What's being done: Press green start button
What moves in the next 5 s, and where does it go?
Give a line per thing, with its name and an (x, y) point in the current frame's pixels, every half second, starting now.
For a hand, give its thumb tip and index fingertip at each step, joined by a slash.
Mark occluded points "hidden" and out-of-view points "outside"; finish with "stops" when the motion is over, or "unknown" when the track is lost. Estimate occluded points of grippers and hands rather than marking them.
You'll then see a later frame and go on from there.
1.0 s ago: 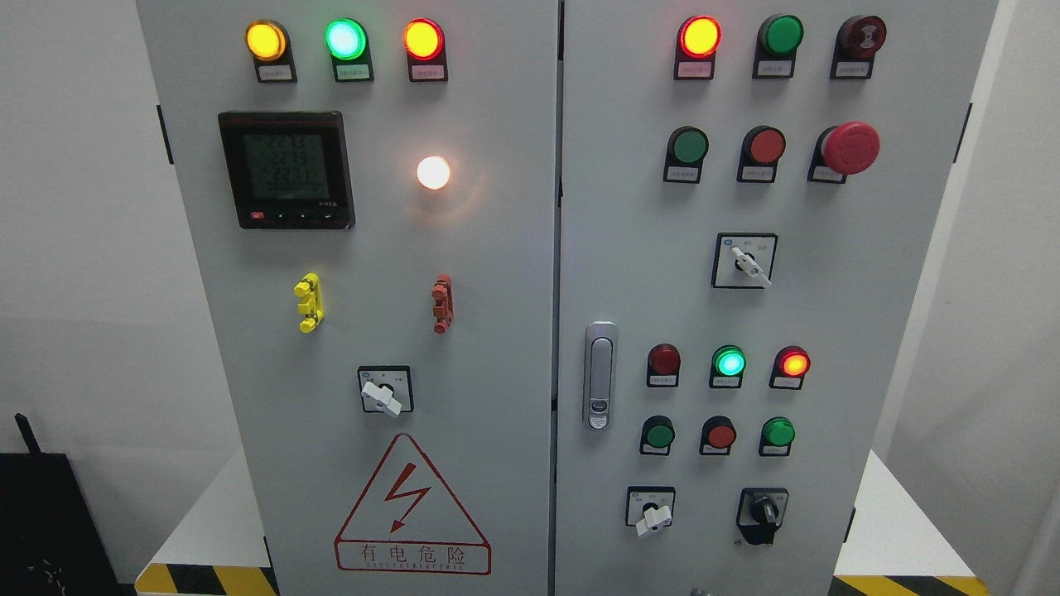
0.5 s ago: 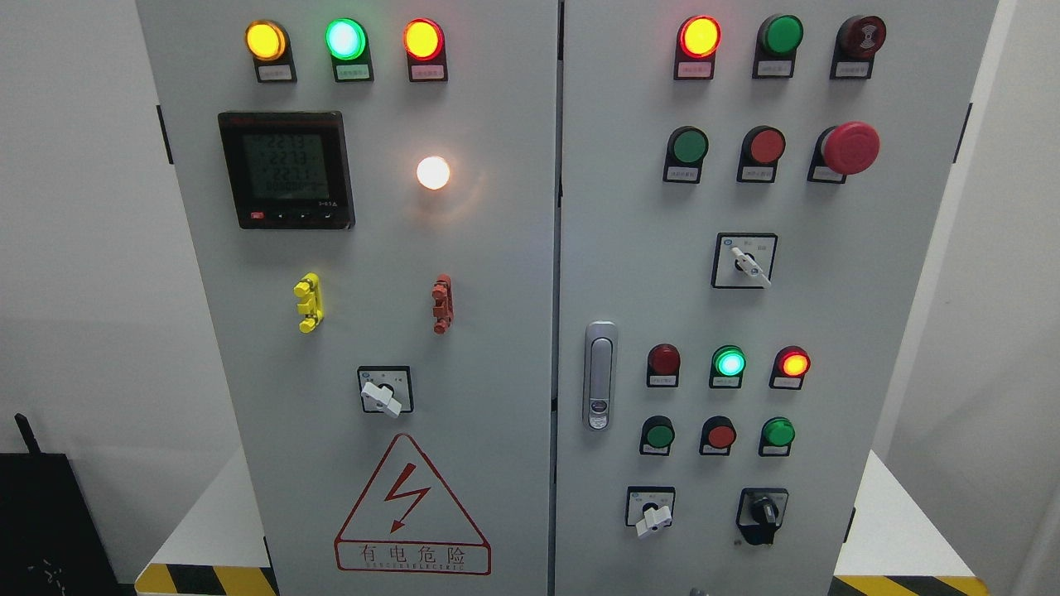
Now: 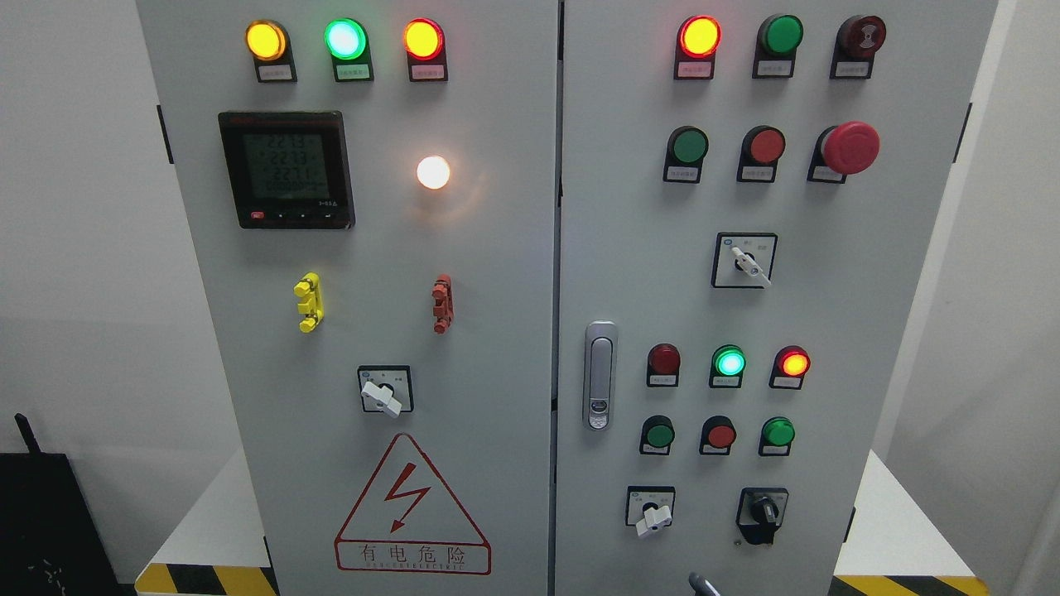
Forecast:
robot hand: (653, 594)/(692, 576) (649, 594)/(696, 546) (647, 594)/(694, 517) (645, 590)/(693, 490) (643, 581)/(691, 465) (637, 561)/(684, 448) (628, 545)/(670, 440) (623, 533)/(659, 437) (624, 528)/(657, 434) (623, 532)/(656, 439) (627, 551)/(660, 458)

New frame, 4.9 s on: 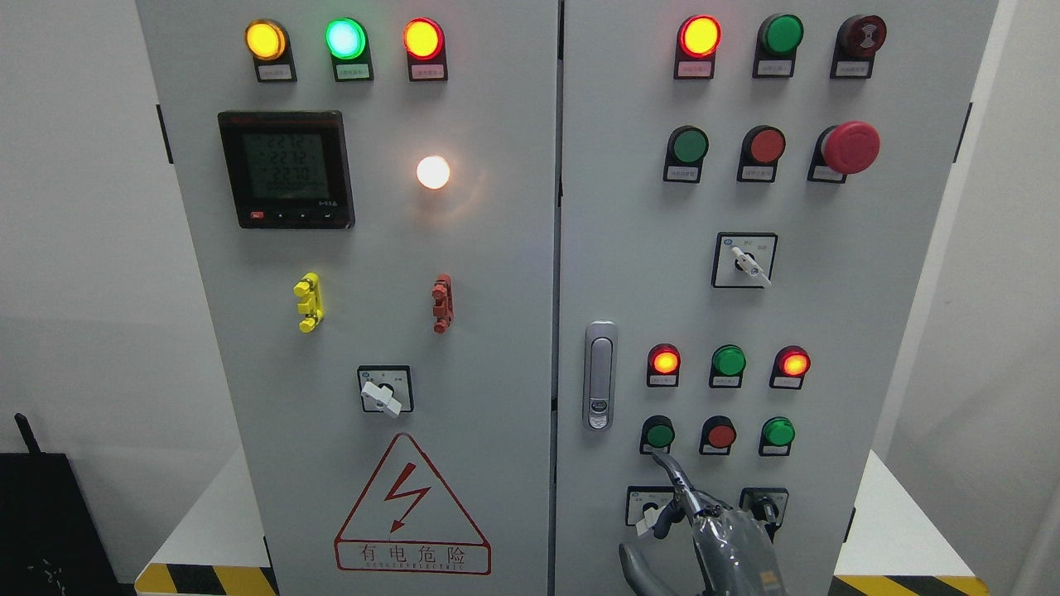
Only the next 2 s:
robot hand: (623, 546)/(656, 454) (643, 571)/(676, 475) (658, 580)/(689, 484) (673, 589)/(703, 493) (686, 594)/(714, 500)

